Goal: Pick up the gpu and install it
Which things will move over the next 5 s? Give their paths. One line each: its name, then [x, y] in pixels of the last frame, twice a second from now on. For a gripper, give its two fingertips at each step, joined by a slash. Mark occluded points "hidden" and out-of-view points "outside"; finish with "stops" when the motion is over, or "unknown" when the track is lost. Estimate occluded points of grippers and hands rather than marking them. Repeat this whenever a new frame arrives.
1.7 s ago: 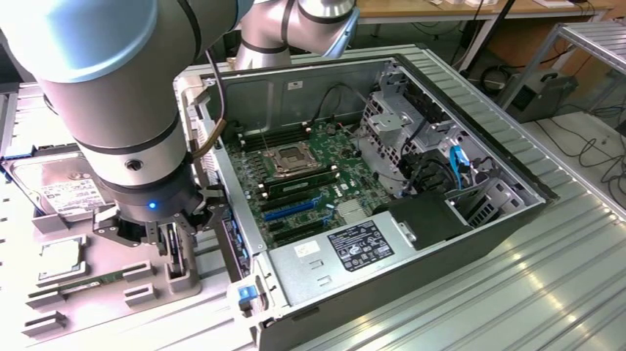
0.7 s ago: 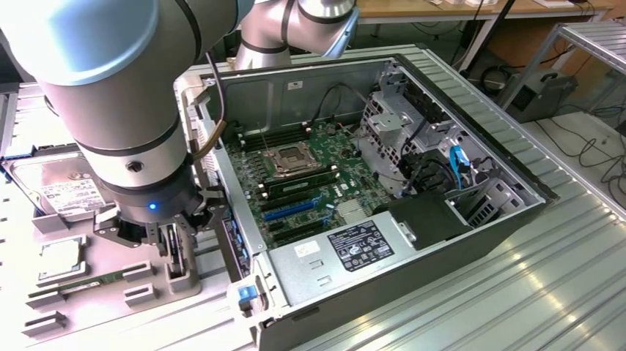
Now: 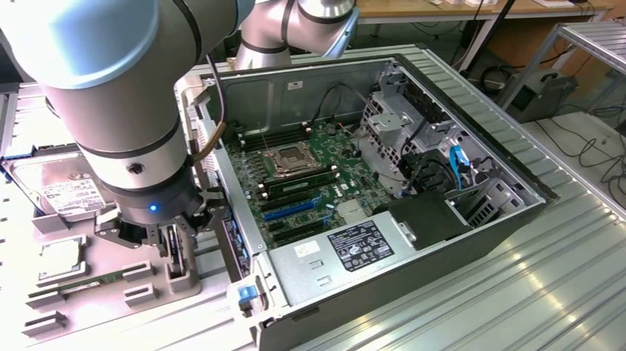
gripper: [194, 244]/[167, 250] [194, 244]/[167, 251] [194, 244]/[167, 250] [193, 242]/[167, 249] [191, 243]/[165, 250] [186, 245]/[160, 251] [182, 246]/[156, 252] [178, 246]/[152, 253] stops

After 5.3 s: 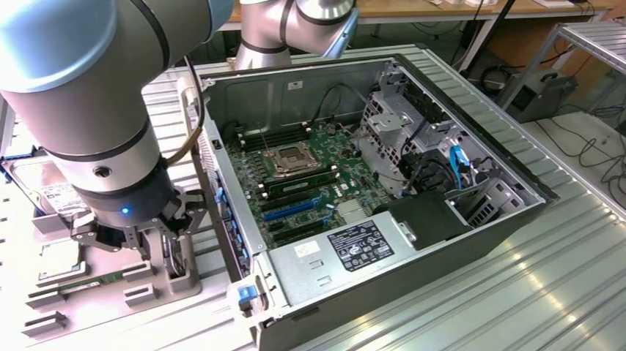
gripper: [175, 247]/[148, 254] [175, 246]/[148, 253] [175, 246]/[148, 253] [175, 246]/[148, 253] [175, 246]/[148, 253] [175, 246]/[148, 253] [175, 245]/[148, 252] [175, 245]/[148, 252] [175, 244]/[149, 251] [181, 242]/[154, 249] [181, 235]/[155, 241]

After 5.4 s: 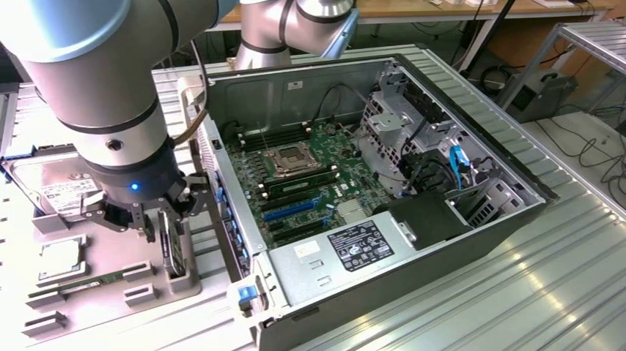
gripper: [179, 228]/[154, 235] [178, 221]/[152, 227] [177, 219]/[152, 224] [177, 219]/[152, 225] [171, 220]/[159, 222] [170, 217]/[157, 219] stops

